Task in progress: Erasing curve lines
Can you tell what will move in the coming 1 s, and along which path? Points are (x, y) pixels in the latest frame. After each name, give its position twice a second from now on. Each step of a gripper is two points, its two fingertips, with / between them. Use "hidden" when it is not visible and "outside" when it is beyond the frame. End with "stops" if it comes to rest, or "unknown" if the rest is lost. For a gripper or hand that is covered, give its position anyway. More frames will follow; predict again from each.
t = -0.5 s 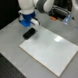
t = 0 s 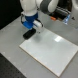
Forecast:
white robot gripper: (31, 30)/(38, 35) (34, 32)/(41, 37) (36, 32)/(43, 38)

